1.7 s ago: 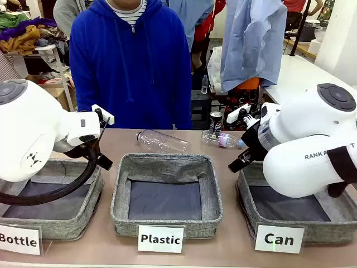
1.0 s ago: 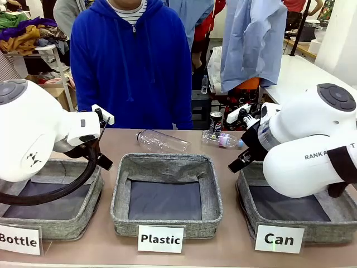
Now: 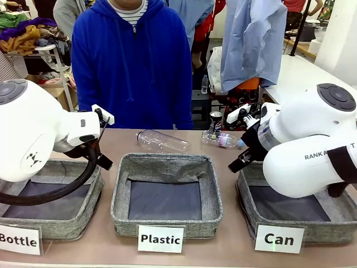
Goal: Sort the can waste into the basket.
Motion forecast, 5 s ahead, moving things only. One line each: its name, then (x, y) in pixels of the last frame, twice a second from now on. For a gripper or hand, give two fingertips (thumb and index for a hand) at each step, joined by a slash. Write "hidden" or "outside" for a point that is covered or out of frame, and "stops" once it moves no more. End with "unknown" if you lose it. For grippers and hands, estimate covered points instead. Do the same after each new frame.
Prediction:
large clear plastic bottle: (163, 142) (163, 142) (163, 142) (163, 142) (163, 142) (164, 142) (164, 140) (166, 122) (168, 145) (164, 181) (163, 193)
hand on the left: outside outside (106, 123)/(103, 130) (123, 103)/(124, 111) (149, 108)/(149, 116) (166, 127)/(168, 138) (166, 131)/(170, 141) (167, 113)/(172, 121) (173, 128)/(179, 139) (180, 157)/(172, 173) (161, 152)/(152, 167)
robot's left gripper: (111, 169)/(91, 157) (114, 161)/(93, 154) (39, 131)/(37, 140) outside outside outside stops
robot's right gripper: (249, 154)/(231, 167) (253, 147)/(232, 152) (310, 136)/(302, 118) outside outside outside (299, 135)/(282, 125) (269, 128)/(251, 129) (278, 124)/(263, 121) (334, 127)/(330, 117) (307, 122)/(300, 116)

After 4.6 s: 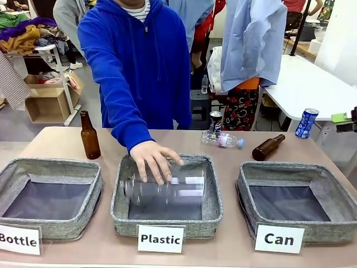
large clear plastic bottle: (163, 188) (162, 194) (161, 200) (160, 206) stops
black soda can: (215, 125) (215, 125) (215, 125) (215, 125) (215, 125) (215, 125) (215, 125) (215, 124) (216, 120) (229, 124) (268, 141)
hand on the left: (182, 163)/(170, 180) (156, 149)/(147, 163) (130, 136)/(125, 147) (104, 122)/(102, 130) outside outside outside outside (103, 109)/(102, 116) (102, 111)/(87, 120) (102, 131)/(81, 137)
robot's right gripper: (334, 129)/(330, 119) (298, 121)/(289, 116) (257, 115)/(244, 118) (234, 120)/(222, 126) (225, 123)/(212, 128) (222, 122)/(209, 125) (222, 119)/(209, 121) (215, 122)/(210, 123) (214, 121)/(209, 122) (224, 102)/(220, 104) (256, 143)/(254, 146)

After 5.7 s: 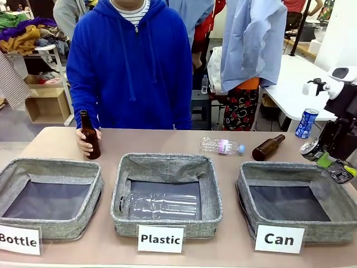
black soda can: (328, 161) (288, 206) (286, 214) stops
brown glass bottle: (90, 137) (75, 117) (51, 141) (40, 184) (37, 201) (34, 218) stops
hand on the left: (100, 137)/(85, 137) (88, 119)/(73, 117) (65, 147)/(53, 143) (50, 175)/(40, 193) (47, 187)/(38, 205) (54, 175)/(47, 182) (88, 118)/(87, 123) outside outside outside outside
robot's left gripper: outside outside outside outside outside outside outside outside (3, 139)/(15, 172) (0, 138)/(12, 172) outside/(12, 172)
robot's right gripper: (316, 160)/(320, 166) (310, 160)/(316, 169) (307, 154)/(313, 161) (302, 127)/(316, 108) (303, 115)/(319, 88) (302, 118)/(318, 92) (302, 118)/(319, 92) (337, 105)/(352, 93) outside outside outside/(350, 135)

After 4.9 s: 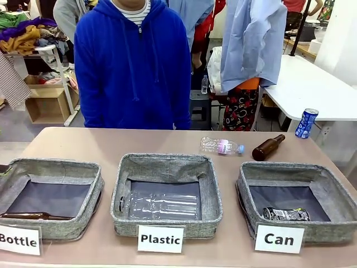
brown glass bottle: (268, 148) (268, 148) (268, 148) (268, 148) (268, 148) (268, 148) (267, 144) (262, 123) (199, 112) (152, 114) (135, 119)
hand on the left: outside outside outside outside outside outside outside (107, 124)/(105, 131) (131, 100)/(128, 110) (138, 105)/(139, 122) (131, 111)/(133, 129)
hand on the right: outside outside (215, 106)/(218, 108) (244, 111)/(248, 113) (256, 135)/(270, 138) (258, 143)/(273, 149) (257, 141)/(273, 149) (250, 119)/(267, 125) (189, 111)/(199, 116) (142, 105)/(149, 118) (132, 103)/(138, 114)
robot's right gripper: outside/(356, 134) (343, 126)/(329, 133) (328, 128)/(314, 134) (319, 125)/(306, 130) (319, 120)/(305, 124) (334, 124)/(319, 128) outside outside (352, 122)/(347, 124) (323, 129)/(316, 133) (317, 126)/(306, 130)

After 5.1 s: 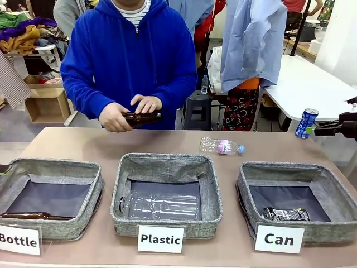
brown glass bottle: (133, 119) (85, 145) (45, 195) (43, 200) (41, 205) stops
blue Pocari Sweat can: (306, 123) (306, 123) (306, 123) (307, 123) (307, 123) (321, 117) (338, 108) (353, 131) (354, 163) (348, 166) (341, 176)
hand on the left: (129, 112)/(132, 129) (82, 136)/(78, 155) (48, 177)/(36, 196) (62, 151)/(54, 164) (75, 125)/(71, 131) outside outside outside outside outside outside
hand on the right: (132, 103)/(137, 113) (162, 118)/(166, 121) (176, 130)/(180, 133) outside outside outside outside outside outside outside outside
robot's left gripper: outside/(12, 171) outside/(12, 171) outside outside outside outside (33, 176)/(41, 207) (61, 180)/(60, 206) (55, 181)/(56, 208) stops
robot's right gripper: (319, 125)/(306, 130) (321, 124)/(308, 128) (319, 124)/(305, 127) (313, 121)/(300, 123) (301, 120)/(299, 120) (306, 116)/(303, 116) (320, 104)/(320, 104) (343, 138)/(343, 138) (343, 182)/(343, 182) (322, 159)/(351, 182) (317, 153)/(344, 177)

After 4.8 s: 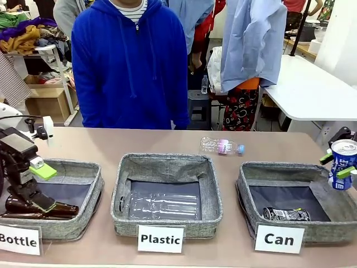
small plastic bottle with blue cap: (222, 146) (222, 146) (222, 146) (222, 146) (219, 146) (201, 141) (184, 136) (167, 169) (159, 187) (156, 188) (156, 188)
blue Pocari Sweat can: (344, 165) (337, 194) (331, 212) stops
hand on the left: outside outside (170, 101)/(168, 108) (203, 125)/(209, 131) (212, 141)/(224, 144) (193, 136)/(205, 139) (174, 131)/(186, 134) (166, 144)/(165, 156) (147, 130)/(141, 140) (120, 118)/(118, 125) (107, 117)/(107, 125)
robot's right gripper: (320, 160)/(340, 177) (312, 146)/(335, 168) (304, 116)/(314, 123) (297, 126)/(296, 115) (298, 143)/(301, 133) (296, 140)/(298, 129) stops

